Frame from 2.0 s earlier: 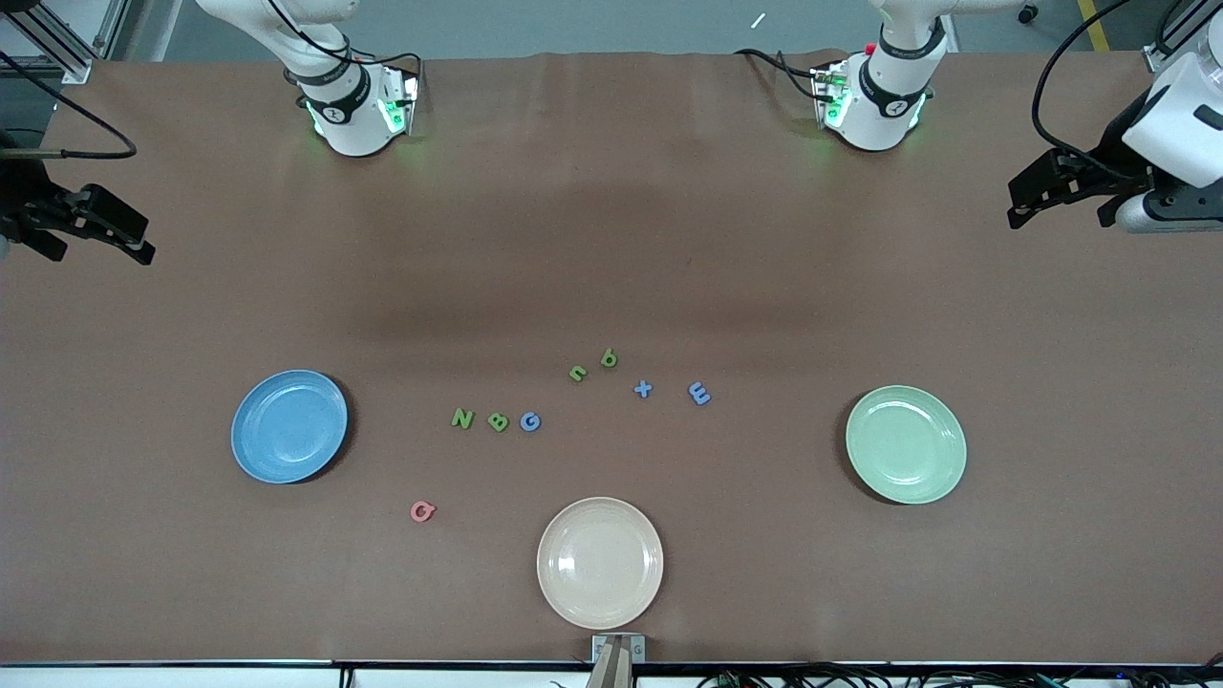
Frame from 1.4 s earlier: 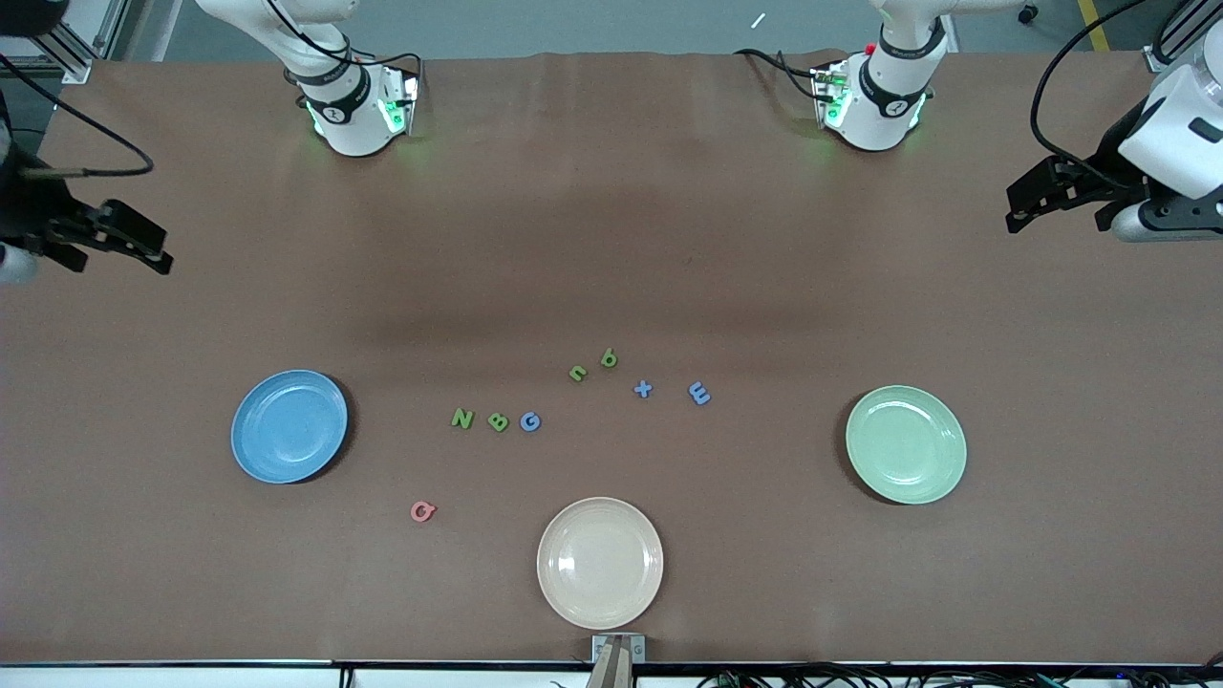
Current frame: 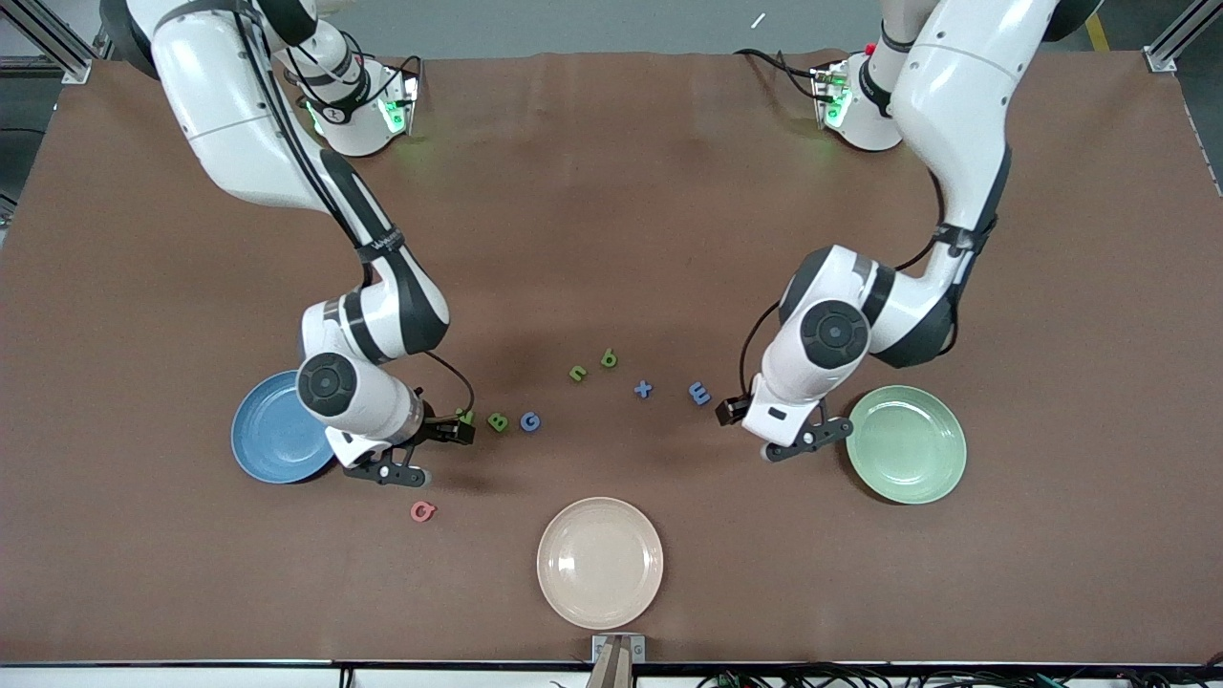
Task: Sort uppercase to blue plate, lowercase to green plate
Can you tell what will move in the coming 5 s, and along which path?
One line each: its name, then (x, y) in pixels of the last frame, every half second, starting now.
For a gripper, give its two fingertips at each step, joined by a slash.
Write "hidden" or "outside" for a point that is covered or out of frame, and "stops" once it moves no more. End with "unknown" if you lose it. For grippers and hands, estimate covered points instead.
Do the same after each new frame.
green letter N: (462, 419) hidden hidden hidden hidden hidden (260, 441) hidden (260, 441) stops
robot's left gripper: (732, 418)/(779, 401) (697, 410)/(731, 390) (692, 402)/(719, 384) (687, 401)/(712, 385) (688, 403)/(709, 388) (698, 407)/(710, 400) (754, 440)/(766, 432) (822, 458)/(835, 451) (884, 466)/(897, 459) (904, 451)/(919, 445) (877, 455)/(917, 439)
robot's right gripper: (415, 432)/(464, 438) (443, 417)/(484, 422) (447, 416)/(476, 419) (451, 417)/(468, 419) (386, 425)/(404, 428) (295, 437)/(314, 437) (243, 434)/(272, 432) (298, 433)/(349, 433) (415, 416)/(466, 420) (465, 410)/(512, 415) (475, 413)/(517, 416)

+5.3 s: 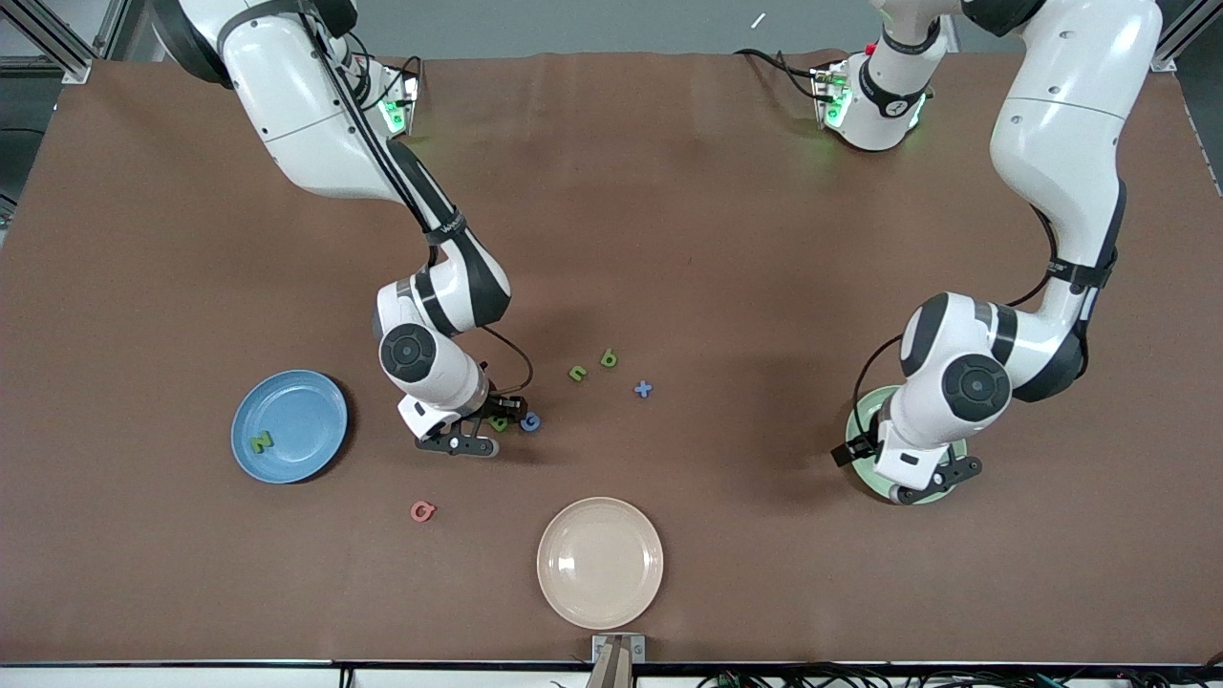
green letter B: (499, 420) (499, 420) (498, 421) (497, 423) hidden (310, 441) (316, 443) hidden (317, 443) stops
robot's left gripper: (845, 457)/(892, 436) (769, 444)/(813, 418) (685, 419)/(721, 388) (639, 404)/(664, 376) (633, 397)/(653, 375) (632, 395)/(650, 376) (636, 393)/(647, 382) (646, 411)/(655, 401) (710, 444)/(721, 433) (800, 459)/(813, 449) (875, 452)/(888, 443)
robot's right gripper: (482, 413)/(516, 416) (485, 415)/(511, 417) (486, 418)/(512, 421) (490, 420)/(509, 422) (442, 435)/(462, 436) (308, 439)/(329, 436) (282, 445)/(314, 439) (297, 448)/(347, 451) (369, 454)/(415, 471) (483, 421)/(523, 447) (517, 415)/(555, 440)

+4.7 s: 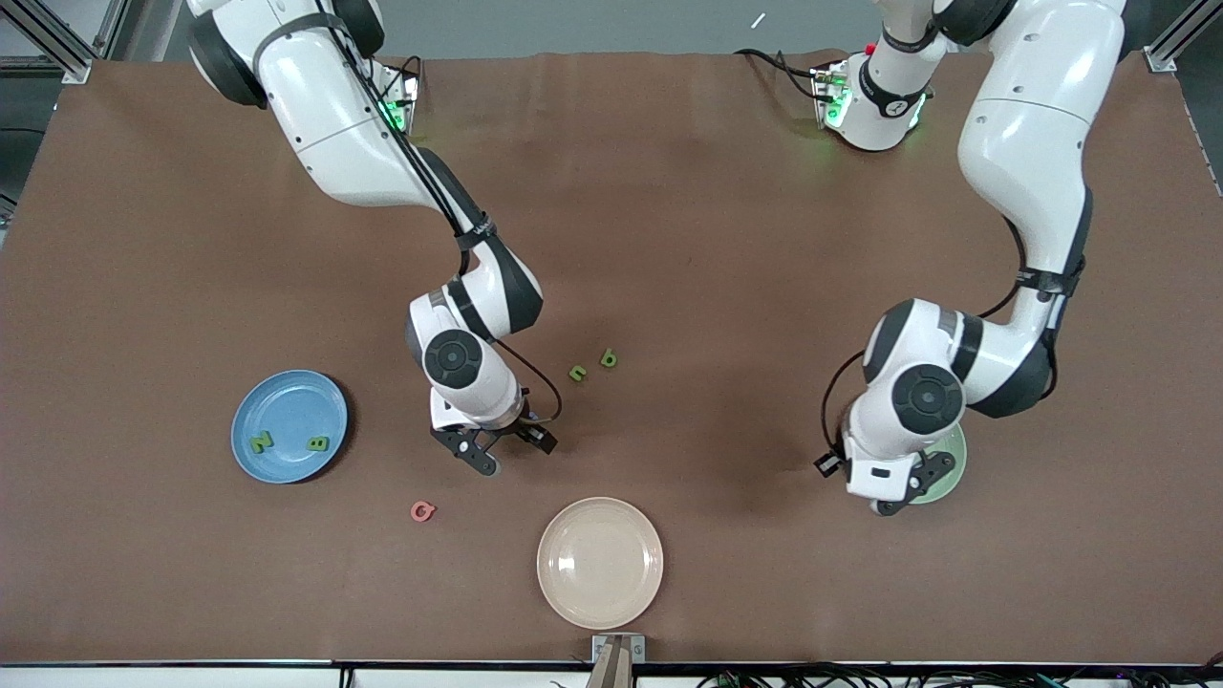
robot's left gripper: (834, 459)/(846, 449) (885, 441)/(898, 433) (878, 437)/(903, 421) (828, 438)/(871, 410) (724, 405)/(768, 378) (650, 381)/(691, 360) (619, 365)/(651, 344) (601, 371)/(628, 351) (600, 369)/(622, 352) stops
robot's right gripper: (505, 416)/(544, 444) (522, 415)/(556, 438) (524, 418)/(547, 433) (527, 420)/(541, 430) (459, 431)/(476, 439) (336, 426)/(356, 429) (297, 412)/(315, 412) (278, 421)/(323, 419) (328, 448)/(381, 449) (378, 479)/(430, 485) (403, 501)/(450, 507)

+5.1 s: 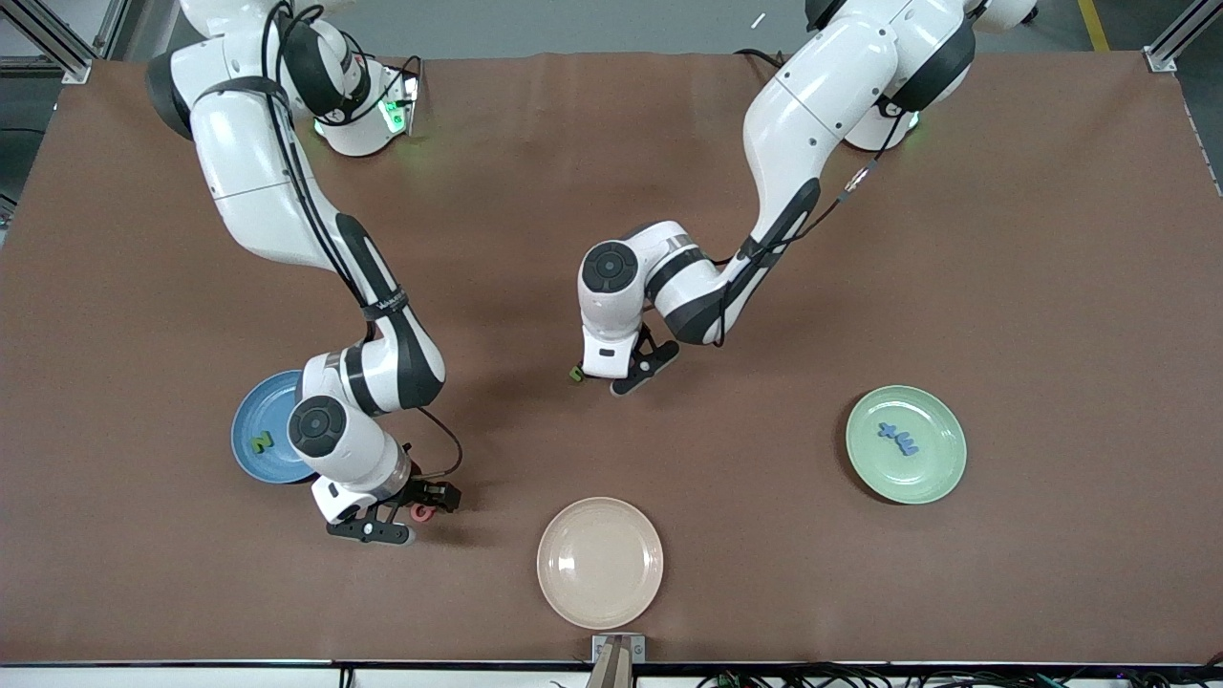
red letter Q: (422, 510) (421, 512) (417, 514) (401, 514) hidden hidden (275, 420) stops
robot's left gripper: (608, 371)/(620, 362) (659, 418)/(670, 407) (743, 438)/(755, 427) (822, 460)/(836, 450) (879, 466)/(894, 457) (911, 458)/(926, 450) (907, 448)/(922, 441) (900, 453)/(926, 441) (881, 461)/(930, 440) (787, 440)/(835, 418) (673, 399)/(714, 375)
robot's right gripper: (404, 502)/(450, 507) (406, 508)/(443, 510) (412, 514)/(434, 514) (381, 508)/(404, 509) (298, 466)/(322, 464) (272, 431)/(295, 425) (250, 422)/(285, 412) (221, 435)/(276, 426) (165, 409)/(231, 404) (83, 365)/(159, 369) (47, 329)/(124, 339)

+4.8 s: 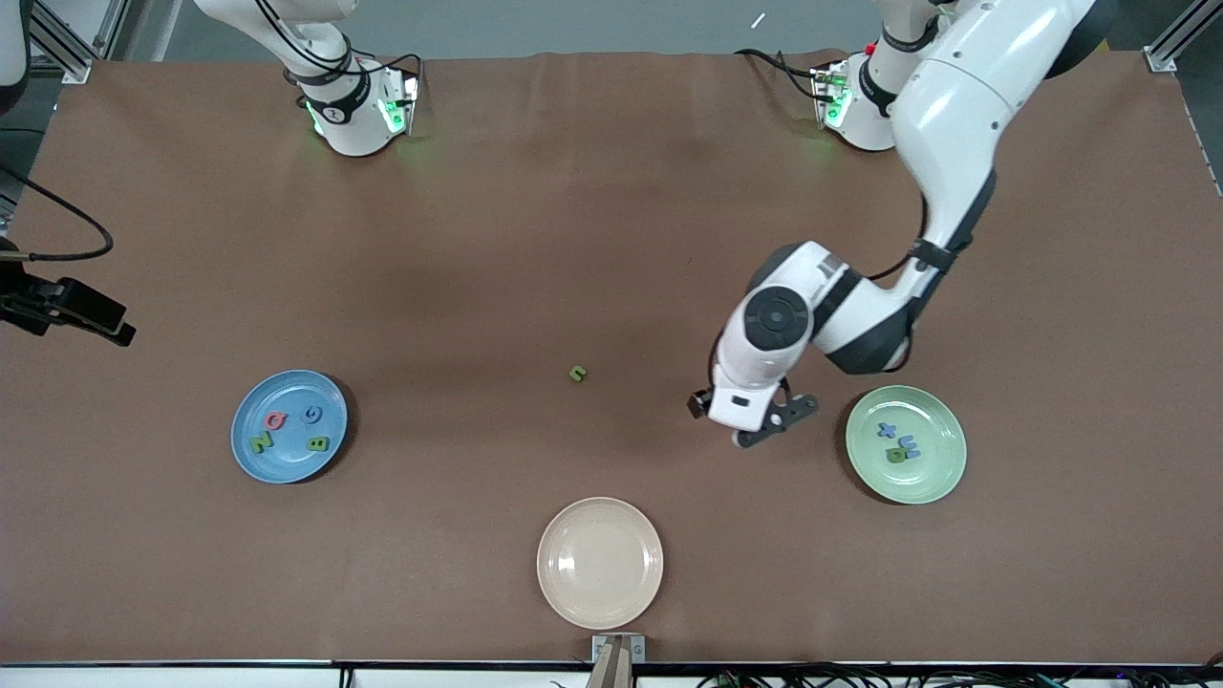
robot's left gripper: (703, 408)/(747, 385) (621, 382)/(656, 359) (589, 382)/(616, 358) (572, 377)/(595, 355) (567, 378)/(587, 358) stops
robot's right gripper: (51, 329)/(128, 339) (60, 320)/(135, 329) (70, 306)/(144, 315) (48, 286)/(125, 295) (56, 277)/(132, 286) (57, 275)/(134, 284) (57, 275)/(133, 284) (55, 275)/(132, 284) (52, 275)/(130, 285) (45, 277)/(123, 288) (44, 279)/(121, 290)

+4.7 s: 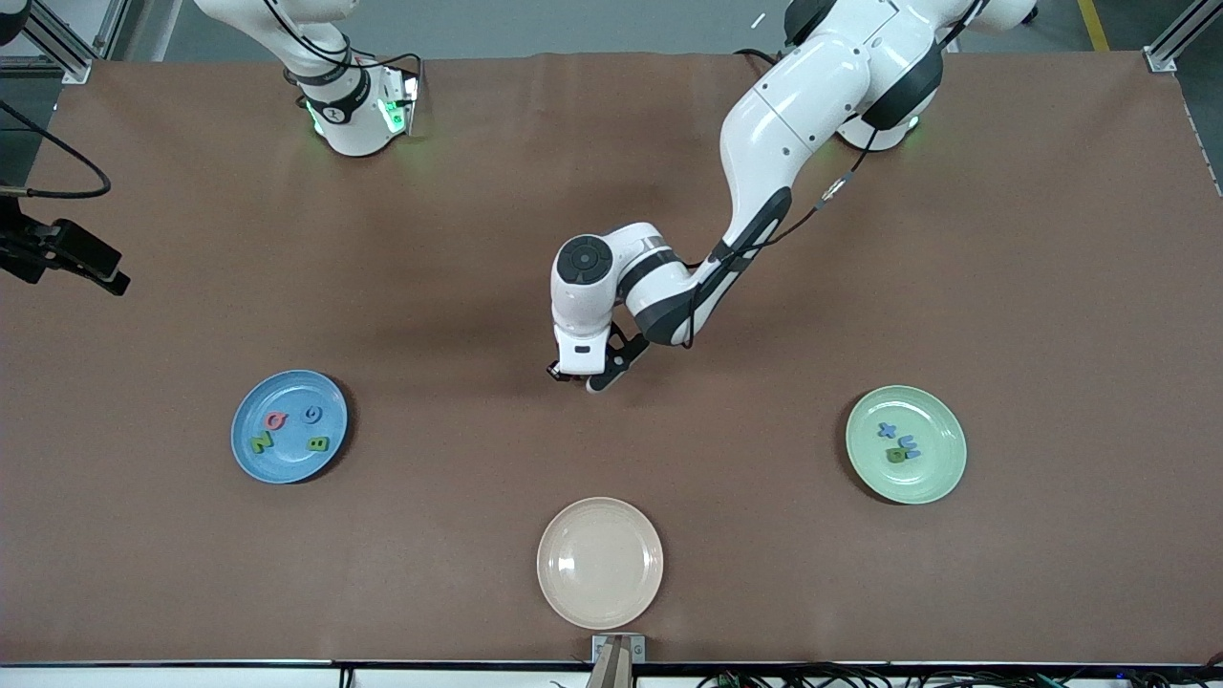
robot's left gripper: (574, 375)/(585, 365) (574, 376)/(584, 368) (589, 401)/(598, 391) (672, 431)/(683, 421) (776, 462)/(789, 453) (865, 466)/(879, 459) (903, 445)/(917, 438) (900, 437)/(913, 430) (888, 435)/(901, 428) (881, 436)/(905, 423) (881, 455)/(926, 429)

